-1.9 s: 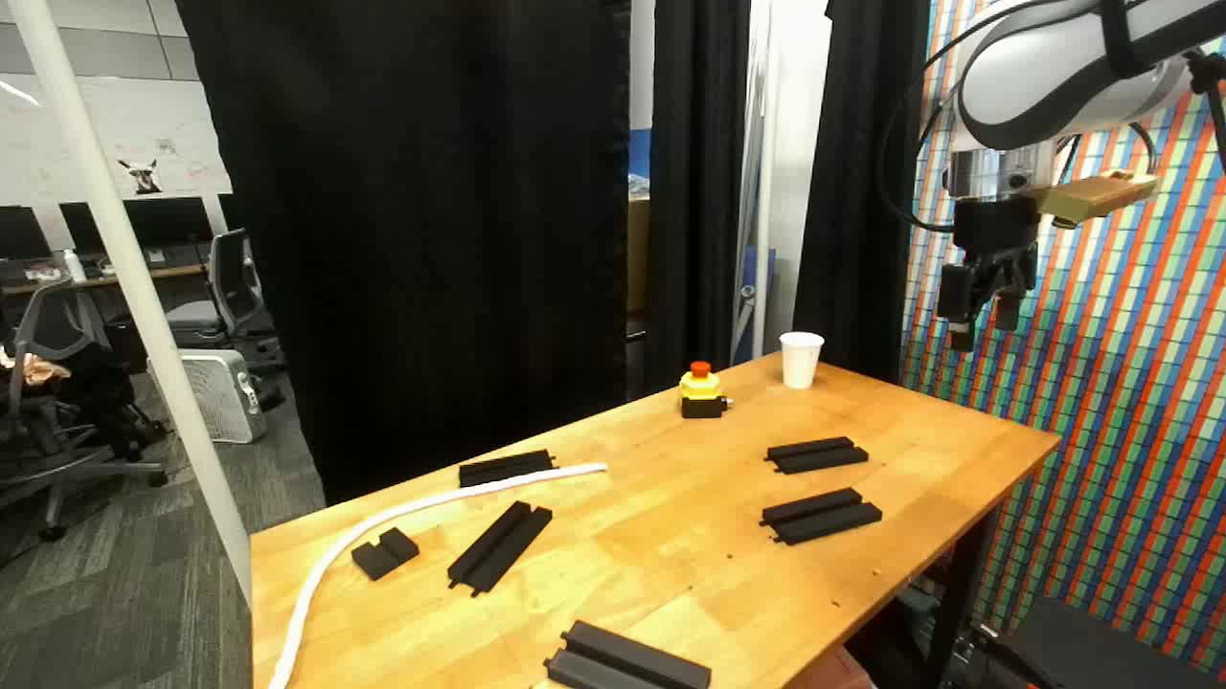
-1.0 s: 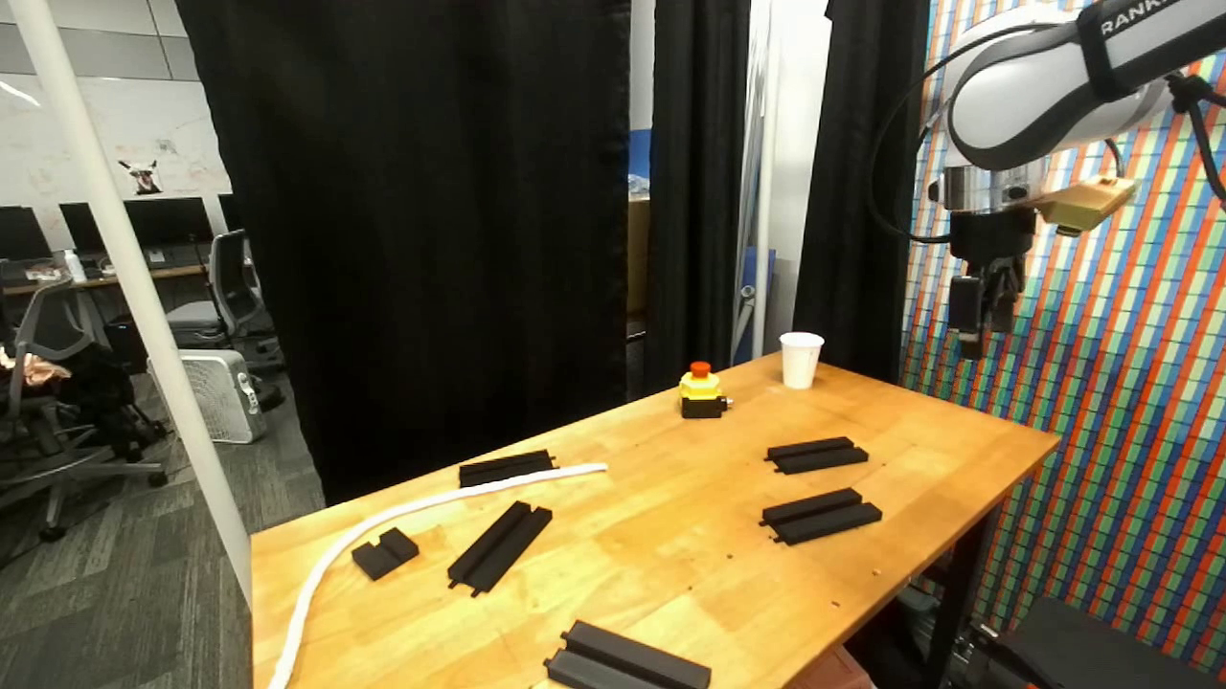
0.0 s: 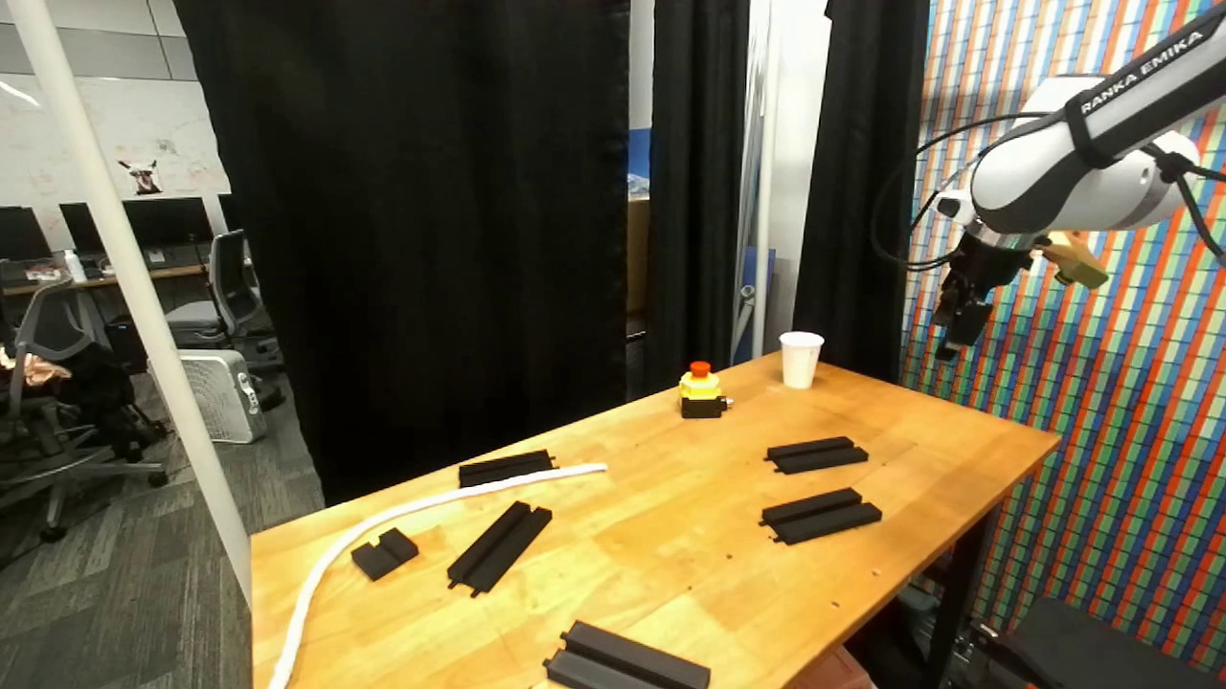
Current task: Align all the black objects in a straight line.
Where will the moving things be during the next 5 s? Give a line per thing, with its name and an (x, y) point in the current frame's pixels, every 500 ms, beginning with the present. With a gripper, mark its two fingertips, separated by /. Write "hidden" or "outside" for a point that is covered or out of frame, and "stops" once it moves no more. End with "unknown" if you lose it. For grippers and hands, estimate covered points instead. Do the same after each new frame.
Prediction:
gripper: (939, 325)/(944, 358) (888, 364)/(908, 392) (858, 397)/(882, 424) (843, 406)/(867, 432) (825, 415)/(849, 441) (810, 427)/(836, 453) (810, 438)/(838, 463) (810, 439)/(837, 464) (810, 444)/(829, 462) (809, 443)/(829, 462) (818, 436)/(841, 455)

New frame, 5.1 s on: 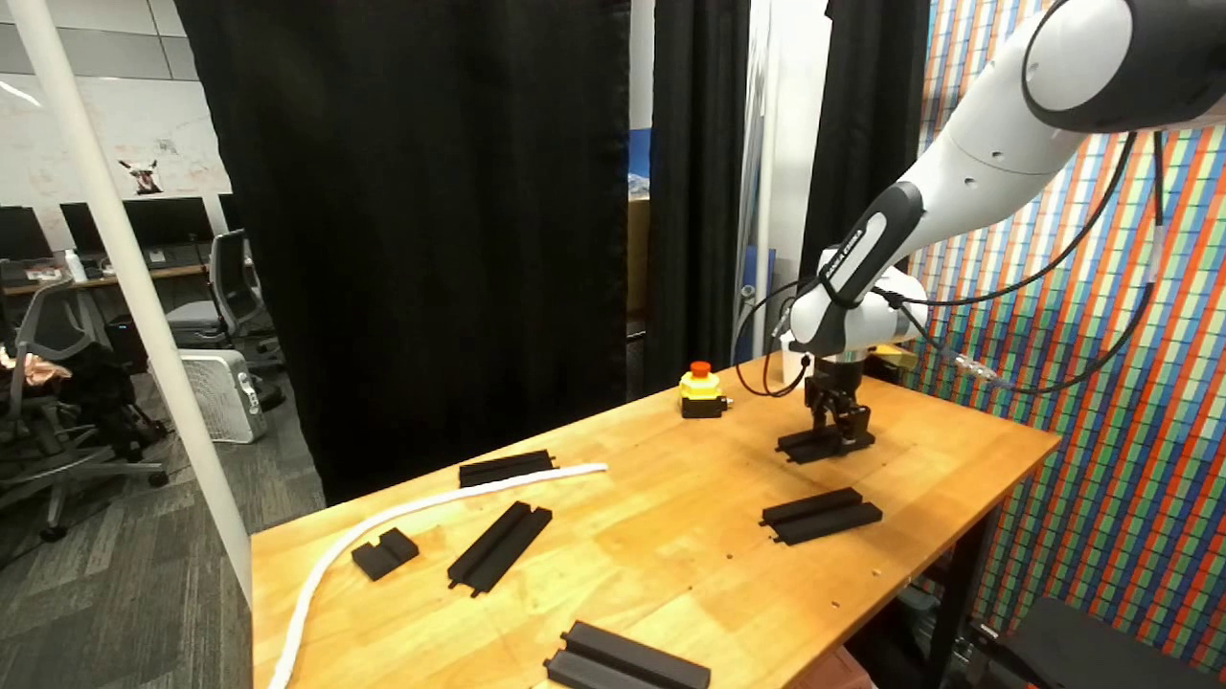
black track piece: (826, 442) (844, 431) (849, 423) (844, 422) stops
gripper: (821, 434)/(844, 452) (842, 419)/(866, 437) (848, 414)/(872, 431) (837, 413)/(862, 429) (832, 415)/(858, 430) (828, 417)/(865, 436) (819, 407)/(851, 426) (802, 443)/(822, 459) (791, 479)/(807, 497) (792, 497)/(812, 527) (802, 504)/(825, 536)

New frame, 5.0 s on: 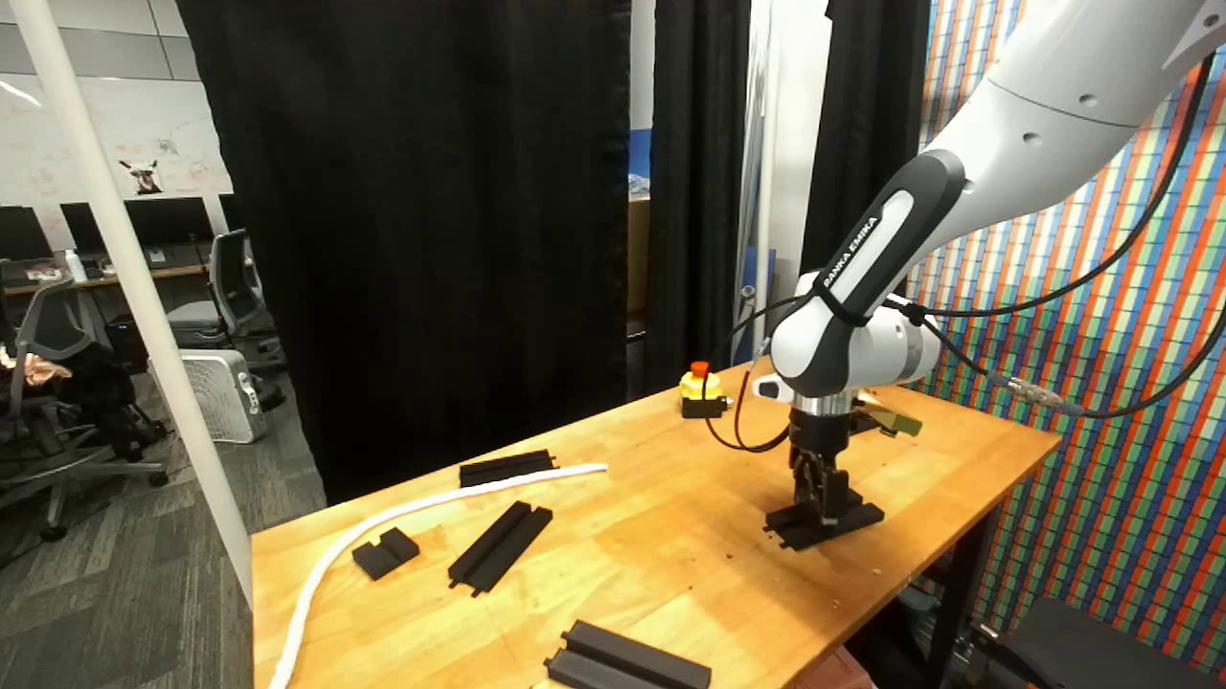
black track piece: (824, 521) (825, 522) (822, 517) (828, 509) (823, 481) (808, 436) (796, 416) (785, 422) (778, 431) (778, 439) (780, 441)
gripper: (802, 504)/(825, 536) (805, 506)/(834, 541) (804, 505)/(826, 534) (810, 500)/(833, 528) (804, 470)/(830, 496) (789, 427)/(817, 448) (782, 410)/(810, 427) (770, 417)/(798, 432) (761, 428)/(788, 444) (763, 437)/(790, 453) (763, 440)/(790, 454)

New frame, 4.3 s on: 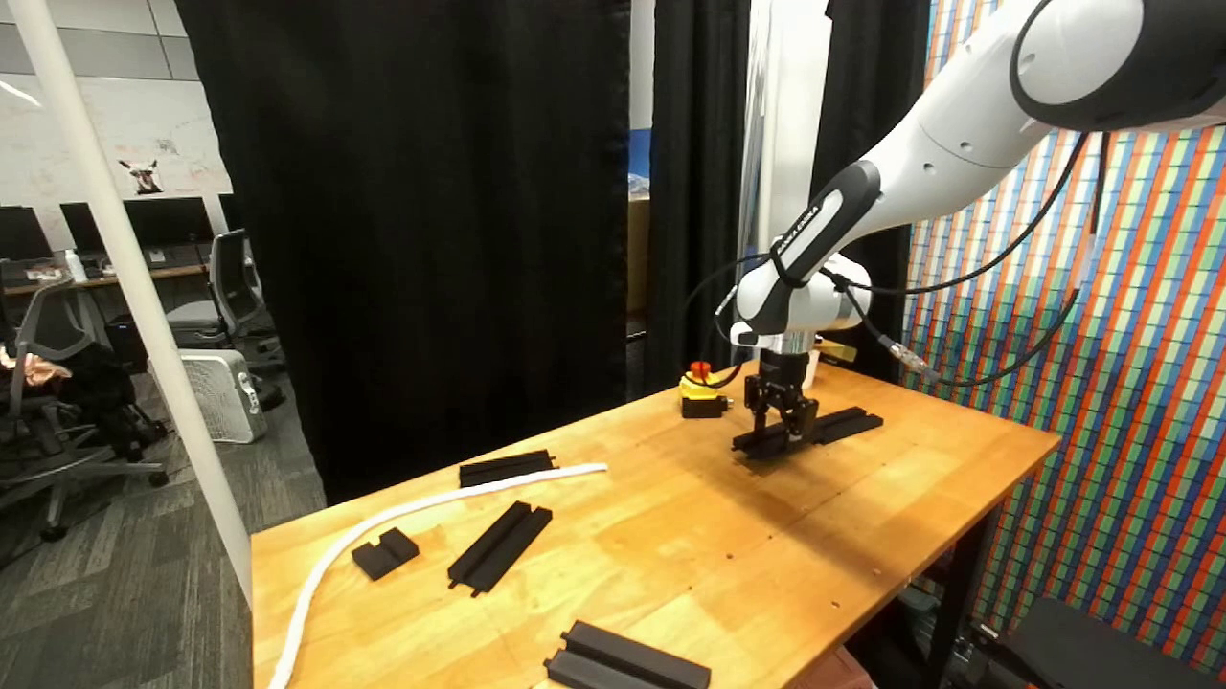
black track piece: (778, 438) (779, 440) (780, 442) (782, 444) (783, 443) (785, 442) (785, 443) (785, 444) (790, 446) (796, 450) (803, 454)
gripper: (762, 436)/(789, 451) (763, 439)/(790, 454) (763, 440)/(790, 454) (766, 441)/(792, 455) (770, 440)/(796, 454) (771, 441)/(797, 455) (771, 441)/(797, 455) (773, 439)/(807, 458) (776, 439)/(809, 458) (784, 445)/(818, 464) (791, 443)/(824, 463)

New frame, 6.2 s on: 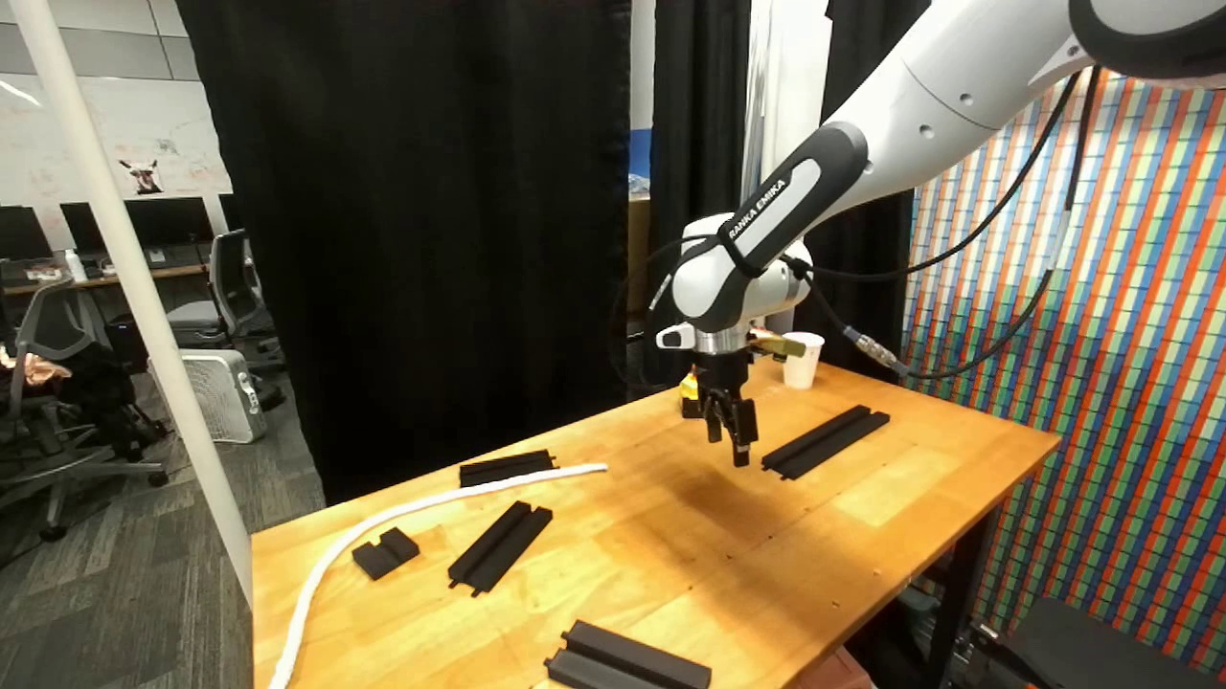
gripper: (718, 442)/(743, 464) (693, 472)/(692, 496) (664, 505)/(634, 526) (650, 543)/(605, 565) (652, 567)/(604, 605) (646, 564)/(599, 610) (642, 593)/(595, 649) (626, 607)/(578, 669) (625, 614)/(578, 677) (630, 619)/(585, 682) (634, 625)/(591, 687)

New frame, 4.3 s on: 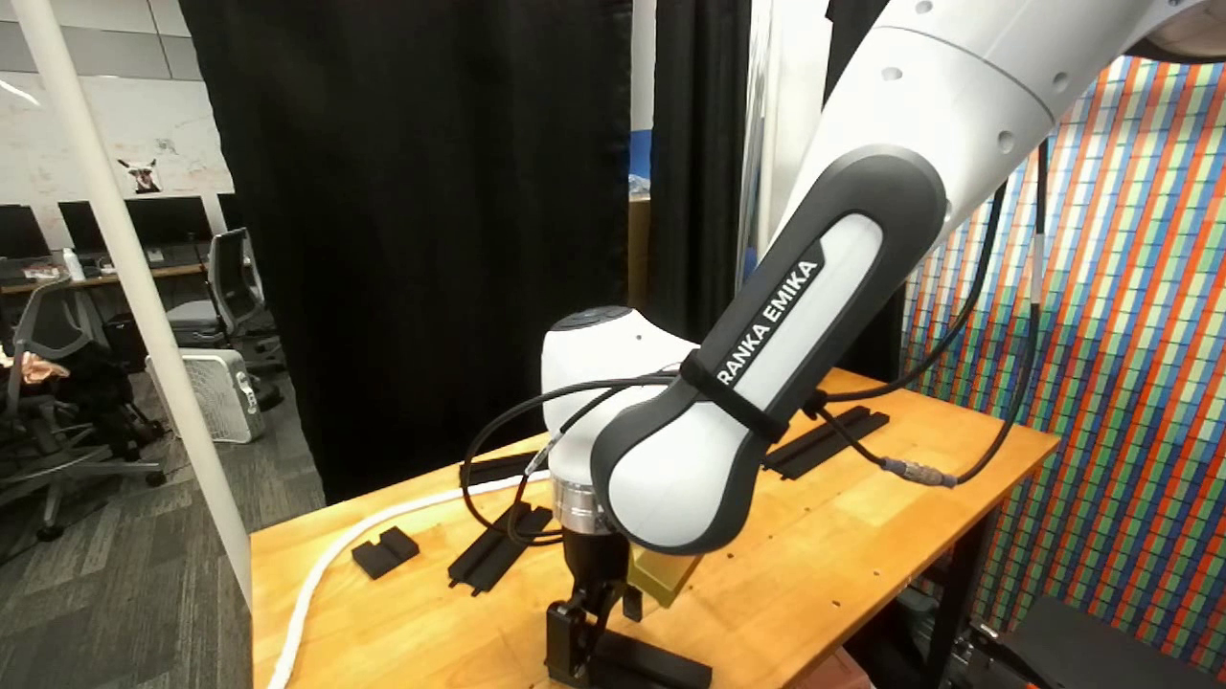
black track piece: (628, 666) (628, 666) (628, 666) (631, 665) (649, 641) (679, 598) (723, 530) (743, 495) (742, 488) stops
gripper: (629, 617)/(583, 680) (632, 621)/(588, 684) (635, 632)/outside (630, 641)/outside (630, 633)/(607, 682) (668, 580)/(660, 620) (710, 513)/(714, 543) (729, 481)/(752, 504) (729, 465)/(761, 484) (724, 469)/(756, 486) (727, 476)/(759, 492)

